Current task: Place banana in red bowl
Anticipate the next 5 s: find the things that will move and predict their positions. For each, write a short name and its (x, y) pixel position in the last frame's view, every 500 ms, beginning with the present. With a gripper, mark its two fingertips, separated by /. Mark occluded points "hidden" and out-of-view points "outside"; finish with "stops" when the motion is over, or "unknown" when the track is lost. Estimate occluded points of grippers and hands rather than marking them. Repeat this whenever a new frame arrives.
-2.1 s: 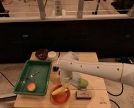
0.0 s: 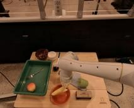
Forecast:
yellow banana: (59, 91) (59, 91) (59, 91) (59, 92) (59, 92) (59, 92) (59, 92) (60, 91) (63, 88) (62, 89) (62, 92)
robot gripper: (61, 89)/(63, 91) (61, 89)/(63, 91) (61, 89)/(63, 91) (61, 89)/(63, 91) (61, 89)/(63, 91) (61, 89)/(63, 91) (61, 89)/(63, 91) (62, 88)/(64, 91) (62, 85)/(68, 90) (58, 82)/(73, 91) (57, 82)/(73, 92)

